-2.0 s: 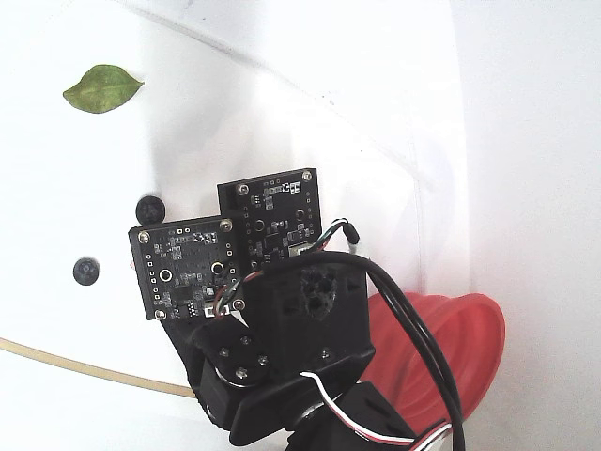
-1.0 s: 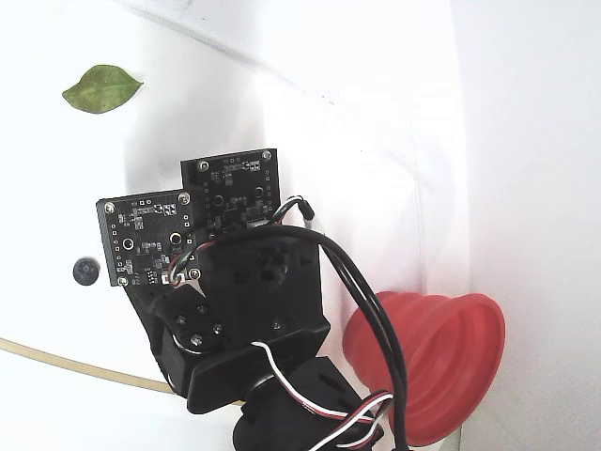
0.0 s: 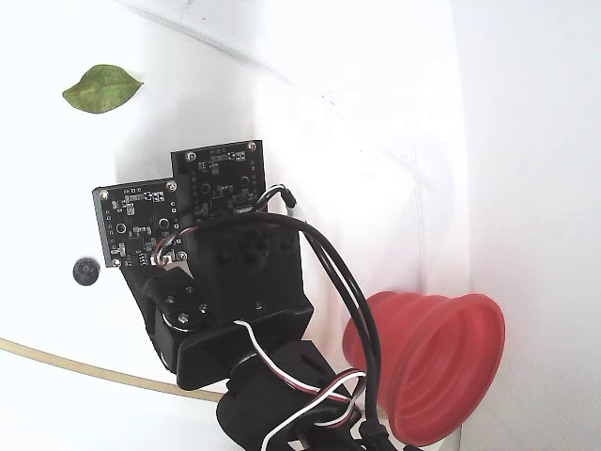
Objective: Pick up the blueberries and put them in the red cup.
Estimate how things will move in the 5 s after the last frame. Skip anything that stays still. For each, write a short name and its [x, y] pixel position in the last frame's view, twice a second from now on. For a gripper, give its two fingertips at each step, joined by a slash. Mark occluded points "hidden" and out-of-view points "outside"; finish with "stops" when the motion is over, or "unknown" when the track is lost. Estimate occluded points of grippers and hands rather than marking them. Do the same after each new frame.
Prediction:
dark blueberry: hidden hidden hidden hidden hidden hidden hidden hidden [347, 289] [387, 321] [424, 351]
black gripper with pink fingertips: [133, 219]/[171, 210] [135, 216]/[168, 208] [136, 214]/[166, 206] [141, 212]/[169, 205] [160, 211]/[189, 204] [194, 220]/[223, 214] [232, 234]/[262, 227] [279, 257]/[310, 250] [326, 288]/[359, 283] [366, 318]/[399, 313] [404, 347]/[436, 345]

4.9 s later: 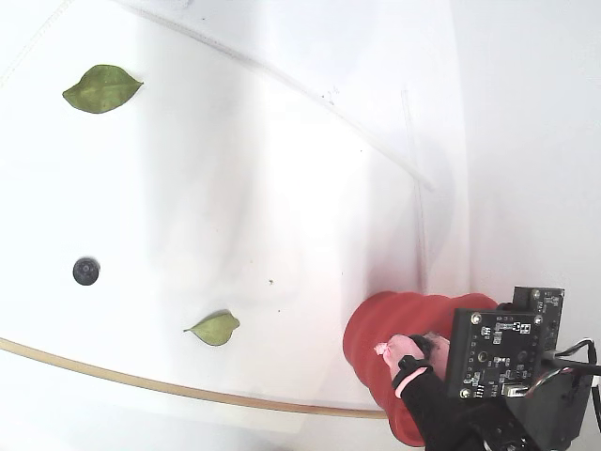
dark blueberry: [419, 348] [444, 363] [454, 379] hidden hidden hidden hidden hidden hidden hidden hidden
black gripper with pink fingertips: [399, 344]/[431, 341] [424, 359]/[454, 359] [435, 375]/[462, 377] [439, 386]/[466, 390] [438, 393]/[468, 400] [426, 379]/[457, 383] [390, 370]/[426, 367] [340, 369]/[384, 360] [288, 369]/[340, 355] [229, 363]/[285, 343] [188, 351]/[244, 331]

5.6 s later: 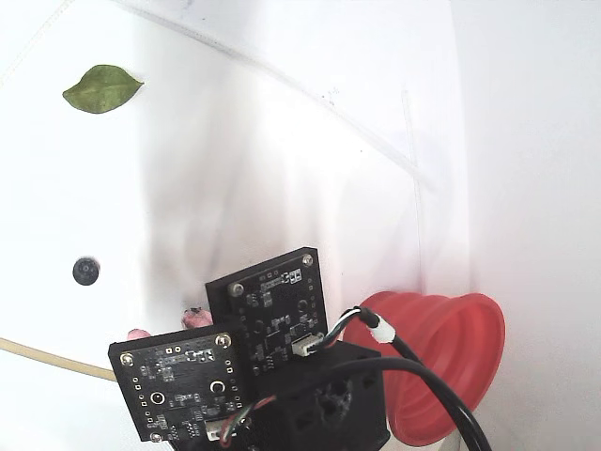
black gripper with pink fingertips: [138, 337]/[194, 316] [118, 326]/[172, 304] [100, 315]/[152, 294] [89, 306]/[139, 284] [73, 292]/[121, 269] [64, 292]/[110, 271] [64, 285]/[107, 266] [67, 282]/[104, 265] [70, 280]/[102, 265] stops

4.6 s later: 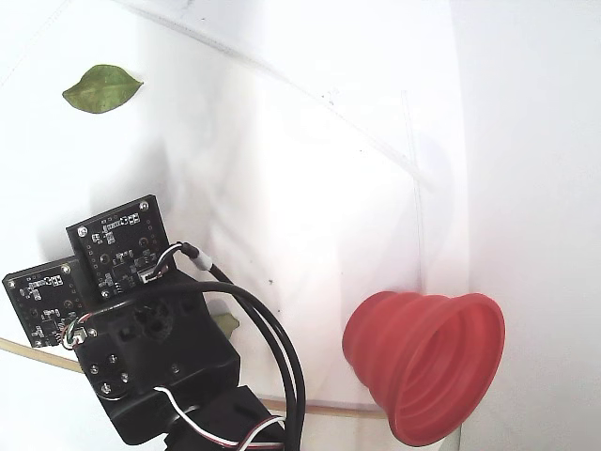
dark blueberry: hidden hidden hidden hidden hidden [224, 317] [267, 328] [301, 350] [338, 370] [356, 391] [394, 390]
black gripper with pink fingertips: [73, 278]/[100, 264] [73, 278]/[100, 264] [84, 272]/[111, 257] [104, 277]/[135, 263] [149, 305]/[185, 291] [203, 318]/[245, 303] [244, 329]/[286, 315] [279, 349]/[317, 340] [318, 368]/[353, 364] [336, 389]/[369, 383] [375, 387]/[407, 384]

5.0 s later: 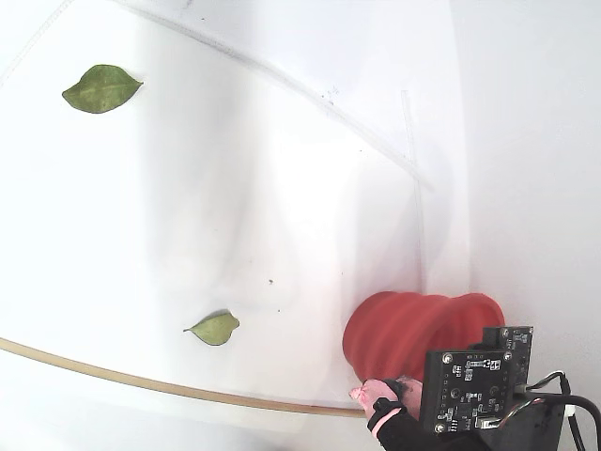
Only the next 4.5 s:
black gripper with pink fingertips: [375, 387]/[407, 384] [412, 393]/[440, 394] [450, 399]/[473, 403] [449, 398]/[470, 403] [447, 388]/[463, 396] [456, 375]/[463, 393] [474, 378]/[472, 404] [491, 389]/[485, 417] [509, 413]/[503, 434] [526, 437]/[521, 449]

